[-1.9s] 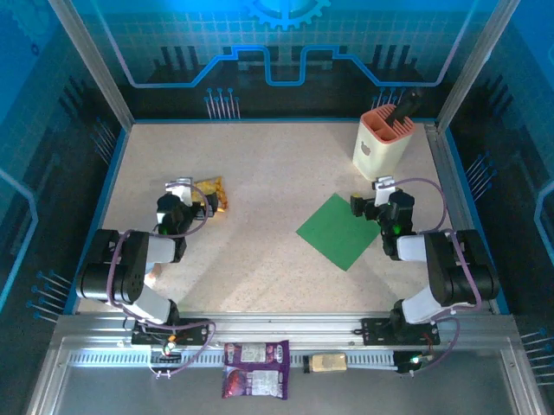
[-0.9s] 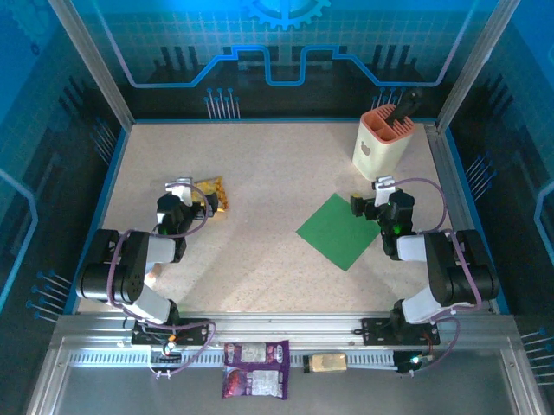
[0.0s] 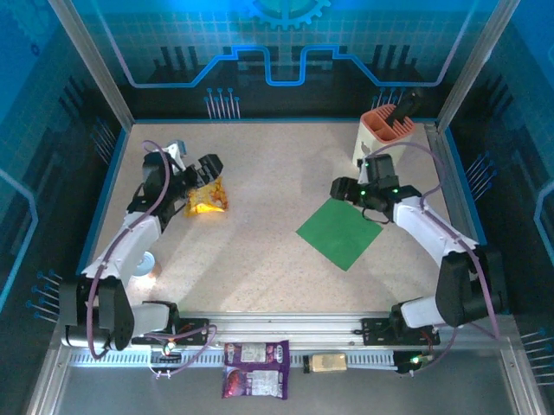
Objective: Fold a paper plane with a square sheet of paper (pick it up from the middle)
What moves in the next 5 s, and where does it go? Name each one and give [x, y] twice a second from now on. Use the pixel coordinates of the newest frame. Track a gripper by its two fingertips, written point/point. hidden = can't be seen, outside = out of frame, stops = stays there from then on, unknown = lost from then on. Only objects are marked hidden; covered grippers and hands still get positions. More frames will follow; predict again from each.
green sheet of paper: [340, 231] [320, 230] [300, 229] [283, 234] [280, 236] [280, 236] [280, 236] [280, 236] [280, 236] [276, 236] [279, 232]
robot's left gripper: [196, 172]/[218, 160] [223, 183]/[244, 171] [235, 184]/[255, 173] [233, 194]/[255, 182] [255, 217]/[280, 209] [269, 234]/[298, 235] [269, 231]/[297, 233] [268, 236]/[294, 239] [268, 236]/[293, 239] [270, 237]/[285, 237] [278, 212]/[287, 210]
robot's right gripper: [335, 189]/[355, 195] [330, 218]/[343, 224] [310, 218]/[324, 222] [270, 230]/[284, 228] [303, 215]/[321, 220] [316, 215]/[342, 224] [319, 214]/[345, 223] [319, 215]/[345, 225] [320, 215]/[346, 226] [320, 215]/[346, 226] [329, 211]/[354, 223]

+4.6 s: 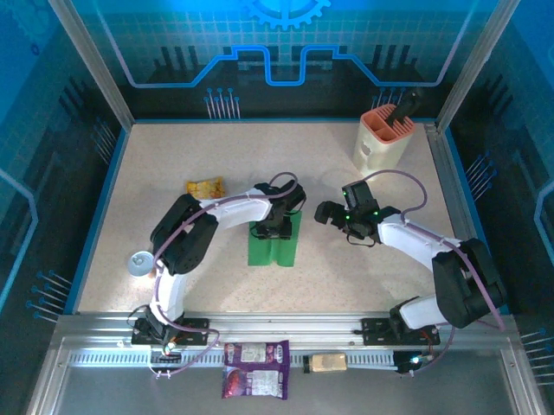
green sheet of paper: [275, 236] [280, 231] [285, 226] stops
robot's left gripper: [269, 237]/[281, 237] [287, 210]/[295, 207] [288, 224]/[295, 221] [281, 227]/[288, 225] [278, 230]/[285, 228] [269, 230]/[282, 228] [270, 235]/[281, 232] stops
robot's right gripper: [321, 215]/[347, 225] [332, 212]/[356, 225] [327, 212]/[347, 222] [305, 224]/[309, 226] [296, 229]/[297, 230] [297, 230]/[298, 231] [296, 230]/[299, 230] [309, 215]/[313, 217] stops

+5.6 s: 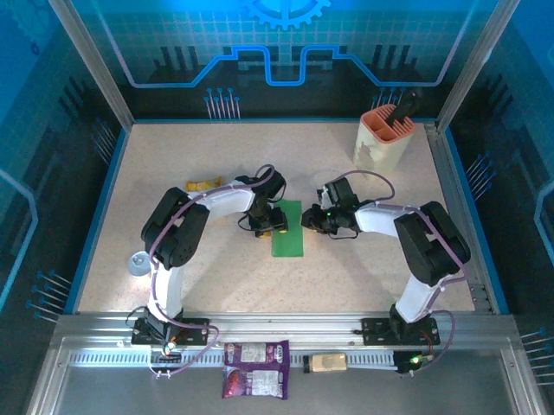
robot's left gripper: [268, 238]/[281, 235] [268, 238]/[281, 236] [268, 238]/[281, 236] [267, 225]/[283, 221] [290, 221]/[291, 221] [289, 230]/[290, 230] [283, 231]/[284, 231] [271, 230]/[271, 230] [280, 221]/[280, 221] [286, 237]/[286, 237] [287, 239]/[287, 239]

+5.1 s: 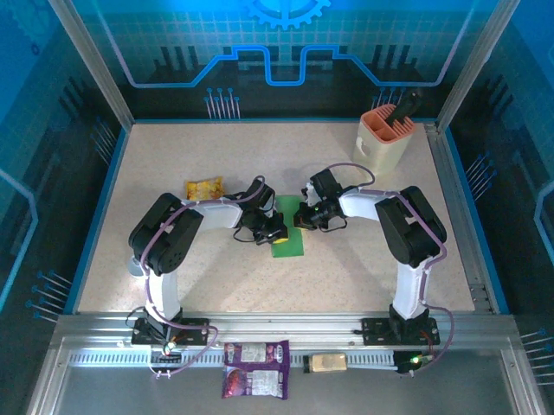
robot's left gripper: [286, 239]/[287, 239] [286, 239]/[287, 239] [287, 239]/[287, 239] [287, 239]/[287, 239] [287, 234]/[288, 234] [287, 217]/[287, 217] [279, 219]/[279, 218] [276, 213]/[276, 213] [279, 211]/[279, 211] [270, 203]/[270, 203] [281, 204]/[281, 204]

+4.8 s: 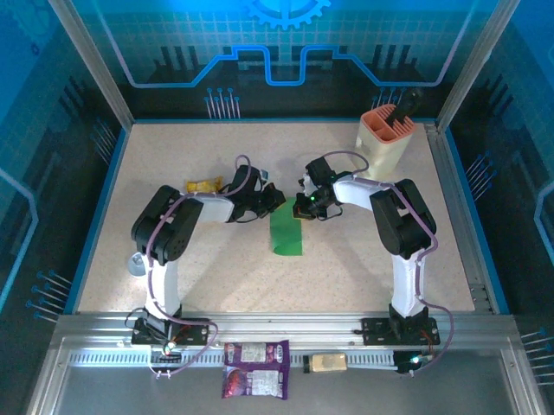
robot's left gripper: [285, 200]/[285, 200] [271, 199]/[271, 199] [274, 186]/[274, 186] [278, 234]/[278, 234] [282, 230]/[282, 230] [282, 235]/[282, 235] [282, 236]/[282, 236] [282, 236]/[282, 236] [282, 236]/[282, 236] [285, 233]/[285, 233] [276, 237]/[276, 236]
robot's right gripper: [297, 220]/[298, 220] [297, 221]/[298, 221] [297, 221]/[298, 221] [297, 221]/[298, 221] [297, 221]/[298, 221] [297, 221]/[298, 221] [298, 221]/[300, 221] [297, 230]/[299, 230] [296, 237]/[297, 237] stops

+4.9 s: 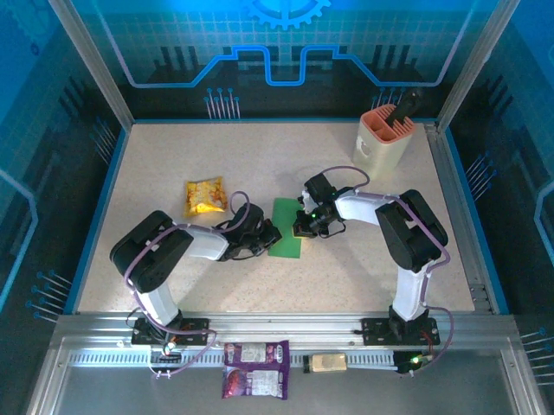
robot's left gripper: [279, 237]/[279, 237] [265, 234]/[265, 234] [275, 243]/[275, 243] [267, 247]/[267, 247] [275, 239]/[275, 239] [266, 245]/[267, 245] [272, 222]/[273, 222] [275, 213]/[276, 212] [263, 202]/[264, 201] [272, 198]/[275, 196] [272, 212]/[277, 210]
robot's right gripper: [297, 238]/[297, 238] [297, 239]/[298, 239] [297, 239]/[298, 239] [298, 239]/[298, 239] [298, 239]/[298, 239] [297, 239]/[298, 239] [295, 237]/[295, 237] [294, 236]/[294, 236] [293, 235]/[294, 235] [292, 234]/[293, 234] [296, 226]/[304, 228]

